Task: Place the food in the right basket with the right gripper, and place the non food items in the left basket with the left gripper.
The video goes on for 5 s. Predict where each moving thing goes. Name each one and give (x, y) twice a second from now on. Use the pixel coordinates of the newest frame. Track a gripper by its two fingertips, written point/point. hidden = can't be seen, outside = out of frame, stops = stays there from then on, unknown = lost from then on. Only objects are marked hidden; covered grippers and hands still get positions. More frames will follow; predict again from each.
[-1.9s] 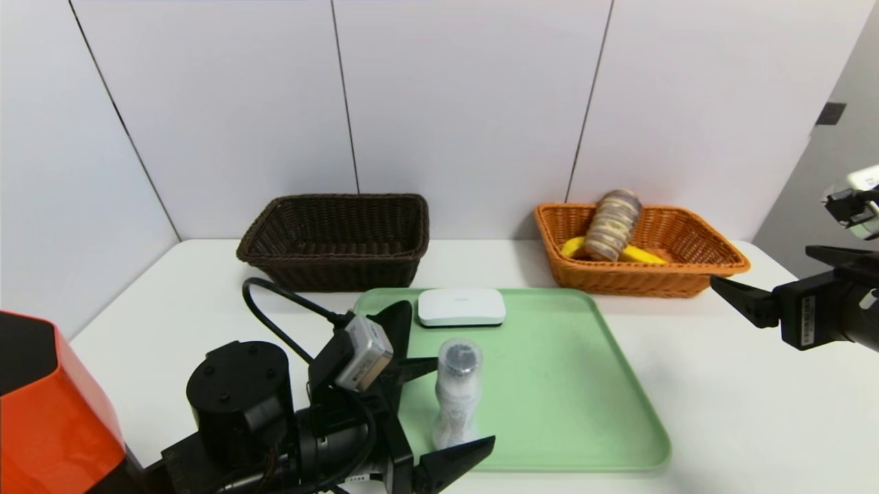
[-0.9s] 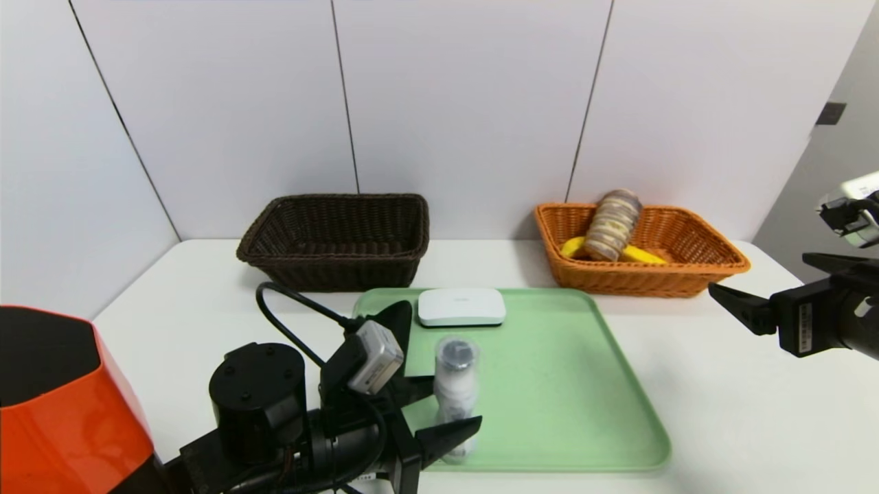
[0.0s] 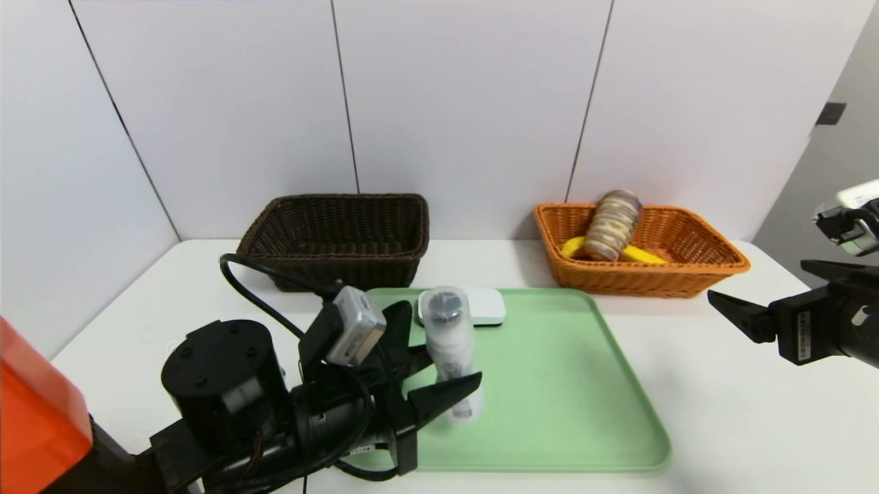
white bottle: (452, 354) (409, 251) (360, 187) (313, 133) (302, 168) (292, 189) (292, 194) (293, 197) (293, 200) (293, 203) (296, 216)
robot's left gripper: (461, 359)/(478, 383) (429, 271)/(448, 288) (335, 143)/(353, 148) (314, 137)/(330, 140) (303, 169)/(318, 172) (291, 189)/(306, 194) (291, 195)/(305, 201) (291, 196)/(305, 201) (292, 200)/(306, 205) stops
robot's right gripper: (714, 297)/(801, 269) (713, 300)/(800, 271) (711, 301)/(797, 273) (710, 311)/(795, 282) (709, 312)/(793, 283) (708, 316)/(791, 288) (708, 319)/(791, 291) stops

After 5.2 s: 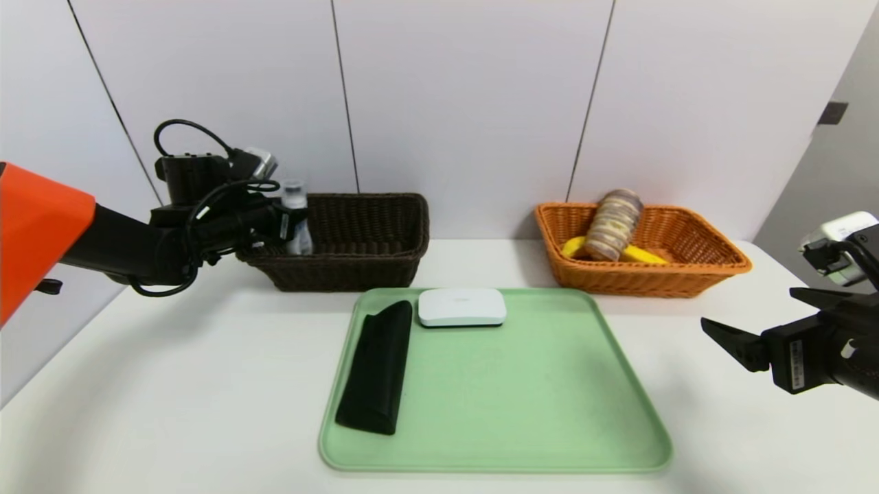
robot's left gripper: (289, 204)/(308, 211) (281, 197)/(315, 209) (243, 146)/(288, 169) (219, 100)/(275, 121) (225, 89)/(286, 100) (248, 204)/(316, 217) (274, 265)/(345, 286) (298, 298)/(369, 321) (320, 315)/(391, 331) (323, 327)/(395, 340) (331, 339)/(404, 348)
robot's right gripper: (708, 325)/(791, 296) (708, 325)/(791, 297) (706, 329)/(788, 300) (705, 329)/(788, 300) (708, 332)/(791, 302) (709, 331)/(792, 302) (709, 333)/(792, 303) (708, 336)/(790, 306) (706, 323)/(789, 294) (702, 291)/(787, 265) (713, 238)/(802, 220)

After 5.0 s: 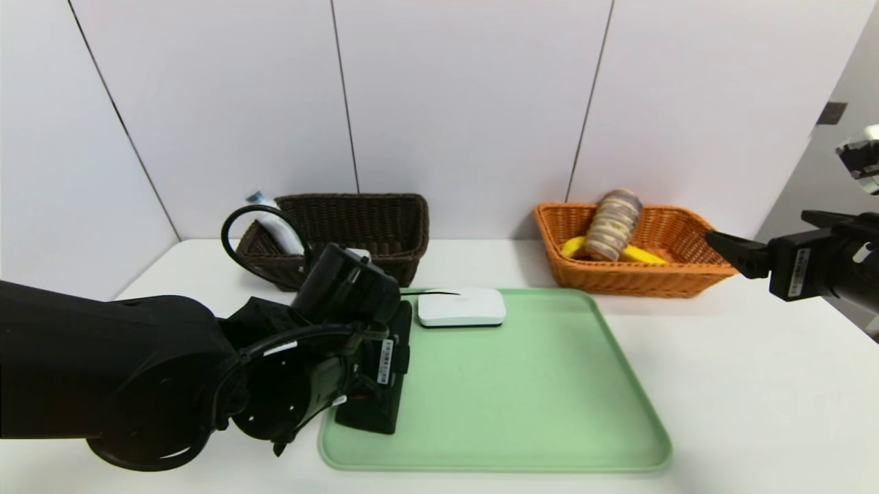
black glasses case: (376, 368) (376, 368) (376, 368) (377, 367) (378, 367) (380, 364) (386, 348) (381, 310) (357, 249) (345, 193) (344, 177)
robot's left gripper: (331, 339)/(404, 348) (344, 349)/(418, 357) (344, 359)/(415, 368) (346, 365)/(416, 376) (344, 365)/(413, 376) (357, 363)/(398, 369) (363, 356)/(387, 360) (357, 318)/(373, 320) (328, 256)/(343, 258) (329, 205)/(343, 206) (331, 185)/(342, 186)
robot's right gripper: (713, 238)/(802, 220) (710, 249)/(799, 231) (710, 258)/(798, 239) (709, 264)/(797, 245) (709, 268)/(797, 250) (710, 271)/(797, 253) (709, 272)/(796, 253) (708, 276)/(795, 257) (708, 284)/(794, 265) stops

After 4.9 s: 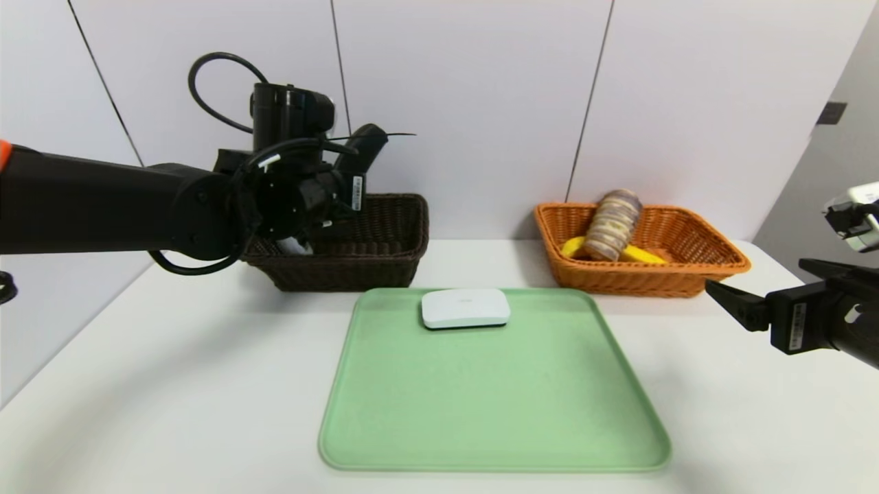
black glasses case: (345, 174) (338, 191) (331, 202) (328, 211) (326, 213) (325, 214) (325, 214) (325, 214) hidden (325, 214) (325, 214)
robot's left gripper: (332, 184)/(344, 185) (326, 199)/(336, 200) (319, 207)/(327, 208) (319, 215)/(329, 216) (305, 202)/(342, 206) (288, 158)/(339, 164) (296, 101)/(362, 109) (336, 151)/(405, 168) (379, 188)/(440, 225) (426, 190)/(475, 241) (460, 219)/(501, 276)
robot's right gripper: (712, 288)/(799, 268) (712, 290)/(800, 270) (712, 291)/(799, 271) (711, 292)/(798, 272) (709, 293)/(796, 273) (707, 297)/(792, 277) (707, 295)/(793, 275) (709, 296)/(795, 275) (708, 283)/(794, 265) (703, 277)/(786, 260) (693, 282)/(772, 264)

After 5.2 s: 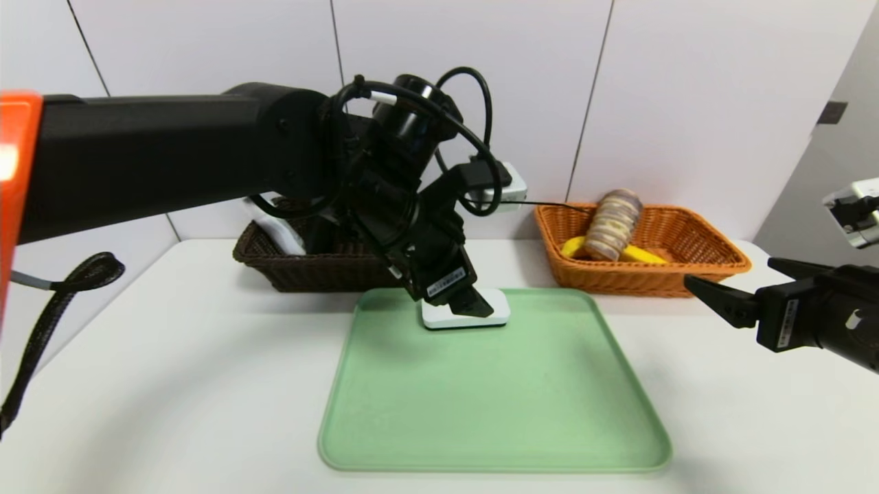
flat white box: (466, 309) (466, 309) (466, 309) (466, 309) (466, 309) (466, 309) (466, 310) (466, 314) (467, 300) (471, 257) (423, 198)
robot's left gripper: (462, 244)/(492, 307) (470, 268)/(490, 329) (464, 276)/(483, 332) (464, 279)/(483, 333) (462, 286)/(482, 338) (460, 288)/(479, 339) (459, 290)/(478, 339) (462, 300)/(474, 329) (463, 286)/(475, 315) (465, 244)/(485, 270) (425, 159)/(457, 174)
robot's right gripper: (691, 283)/(769, 267) (687, 286)/(764, 269) (686, 292)/(762, 275) (686, 297)/(762, 281) (682, 303)/(757, 287) (680, 304)/(755, 288) (679, 305)/(754, 289) (679, 305)/(753, 289) (675, 306)/(748, 290) (668, 307)/(739, 290) (667, 306)/(740, 288)

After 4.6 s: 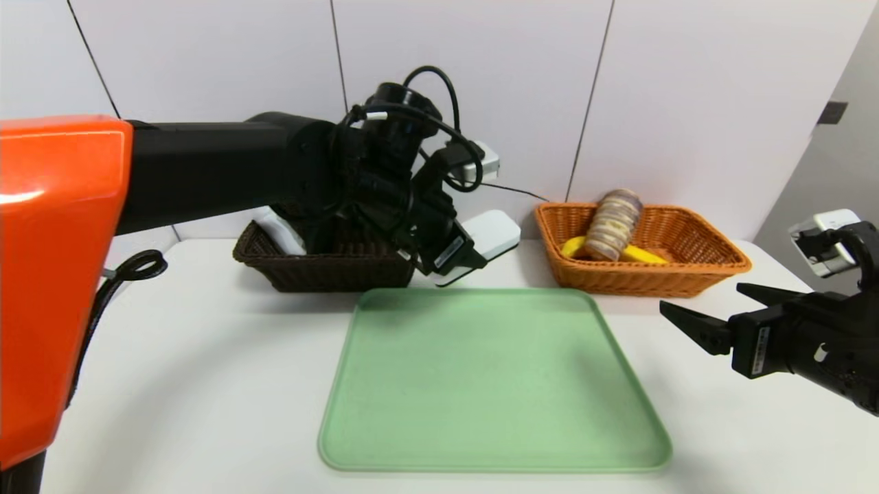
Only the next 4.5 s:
flat white box: (472, 247) (411, 185) (373, 157) (370, 179) (370, 197) (369, 205) (370, 212) (369, 220) stops
robot's left gripper: (463, 233)/(484, 258) (402, 147)/(435, 161) (349, 153)/(382, 162) (353, 181)/(383, 188) (359, 192)/(388, 198) (361, 202)/(390, 208) (360, 205)/(388, 212) (353, 205)/(391, 214) (348, 186)/(394, 194) (325, 157)/(380, 164)
robot's right gripper: (667, 308)/(739, 290) (668, 307)/(740, 287) (667, 309)/(740, 286) (662, 311)/(734, 287) (660, 308)/(731, 284) (659, 304)/(730, 280) (658, 303)/(729, 279) (658, 302)/(729, 279) (658, 297)/(730, 273) (660, 271)/(733, 248)

